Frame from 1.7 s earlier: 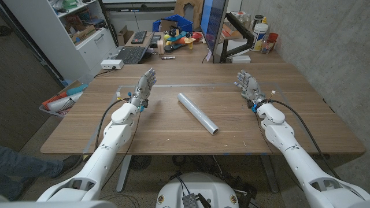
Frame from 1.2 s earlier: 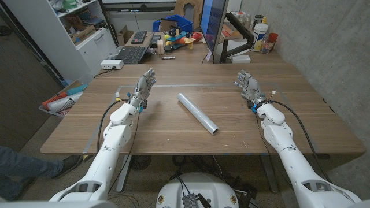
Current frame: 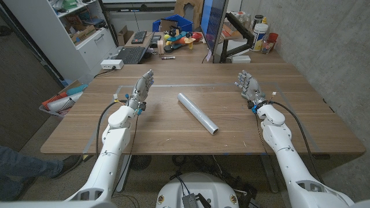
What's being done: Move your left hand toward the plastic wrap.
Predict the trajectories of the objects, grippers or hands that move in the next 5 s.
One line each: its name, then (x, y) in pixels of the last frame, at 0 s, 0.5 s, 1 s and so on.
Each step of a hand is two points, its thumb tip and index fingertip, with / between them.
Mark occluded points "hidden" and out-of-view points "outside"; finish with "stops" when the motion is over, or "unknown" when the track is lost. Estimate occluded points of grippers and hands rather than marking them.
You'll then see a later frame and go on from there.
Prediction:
left robot hand: (151, 73)/(151, 70) (152, 72)/(153, 69) (154, 72)/(154, 69) (155, 72)/(156, 69) (158, 72)/(159, 68) (160, 71)/(161, 68) (162, 70)/(163, 67) (165, 69)/(165, 67) (169, 70)/(168, 67) (171, 70)/(170, 67) (173, 71)/(172, 67)

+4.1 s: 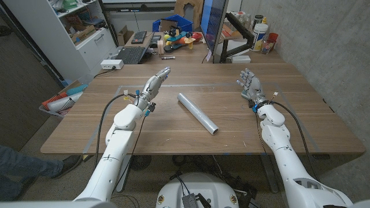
left robot hand: (170, 70)/(169, 67) (172, 70)/(170, 67) (173, 71)/(172, 67) (176, 71)/(174, 66) (178, 72)/(176, 66) (181, 74)/(179, 67) (185, 76)/(183, 69) (190, 80)/(187, 72) (193, 84)/(190, 75) (194, 86)/(191, 76) (195, 89)/(193, 78)

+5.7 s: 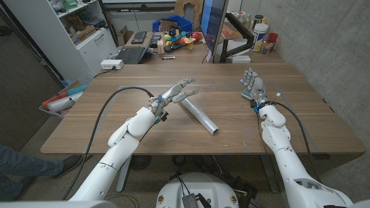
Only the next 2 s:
left robot hand: (198, 91)/(195, 80) (199, 93)/(196, 81) (200, 95)/(198, 83) (201, 98)/(199, 86) (201, 100)/(199, 88)

